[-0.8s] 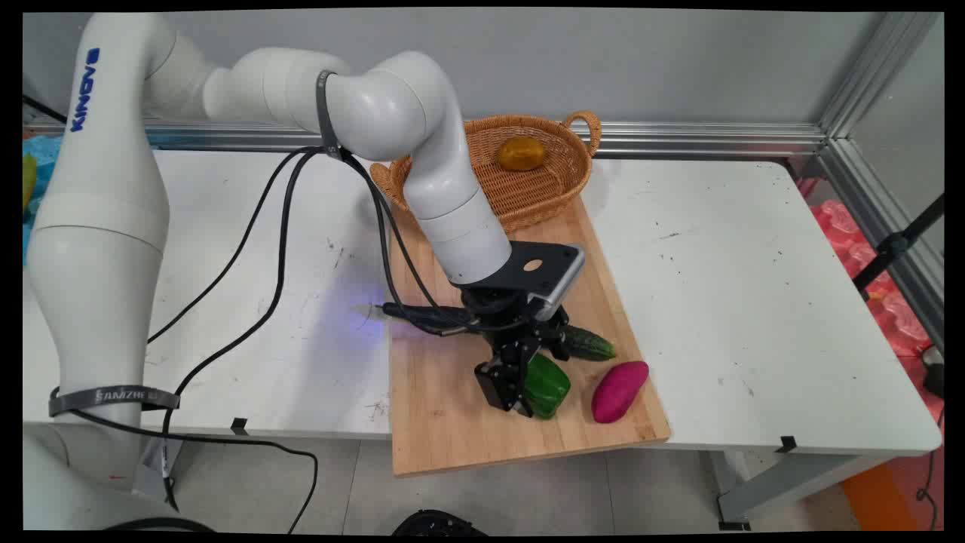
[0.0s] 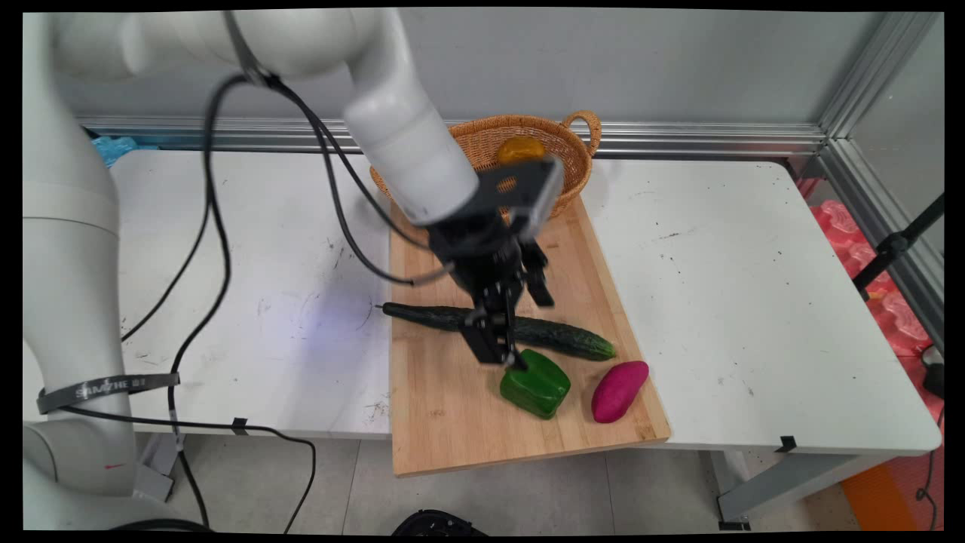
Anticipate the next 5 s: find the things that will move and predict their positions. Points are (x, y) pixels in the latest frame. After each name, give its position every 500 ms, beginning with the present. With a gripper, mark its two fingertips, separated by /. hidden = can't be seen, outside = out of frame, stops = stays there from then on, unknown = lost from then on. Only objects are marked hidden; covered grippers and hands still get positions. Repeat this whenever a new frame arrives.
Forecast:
yellow potato: (522, 152) (522, 152) (522, 152) (522, 152) (522, 152) (522, 152) (522, 152) (522, 152) (520, 144) (516, 130) (502, 139)
black robot gripper: (519, 367)/(547, 305) (507, 290)/(516, 231) (489, 204)/(488, 168) (485, 158)/(482, 137) (495, 151)/(492, 132) (508, 158)/(505, 137) (518, 165)/(515, 141) (522, 167)/(518, 143) (521, 160)/(517, 137) (516, 148)/(513, 123) (498, 158)/(496, 127)

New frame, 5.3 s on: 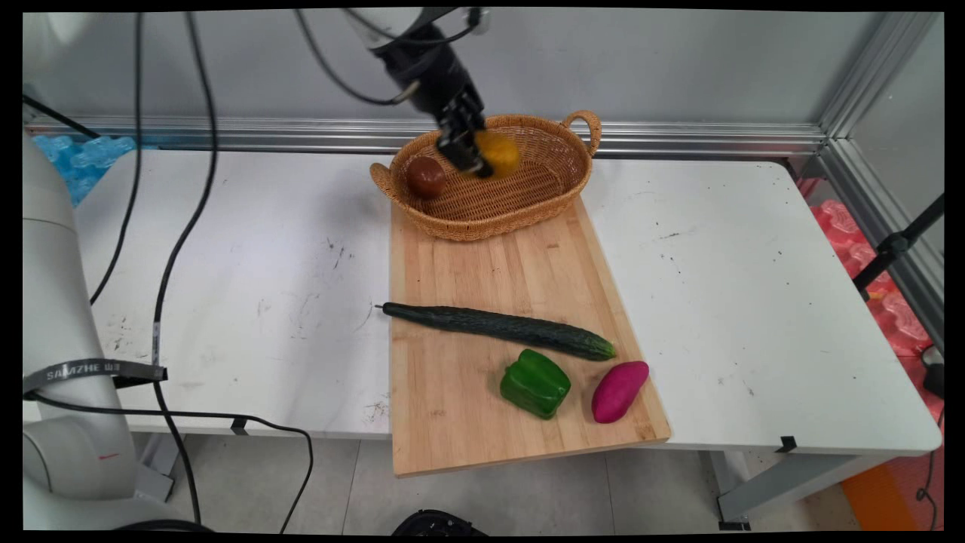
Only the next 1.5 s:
yellow potato: (490, 152) (449, 224) (439, 286) (448, 338)
black robot gripper: (482, 173)/(482, 137) (436, 245)/(446, 203) (424, 307)/(440, 264) (431, 358)/(452, 317)

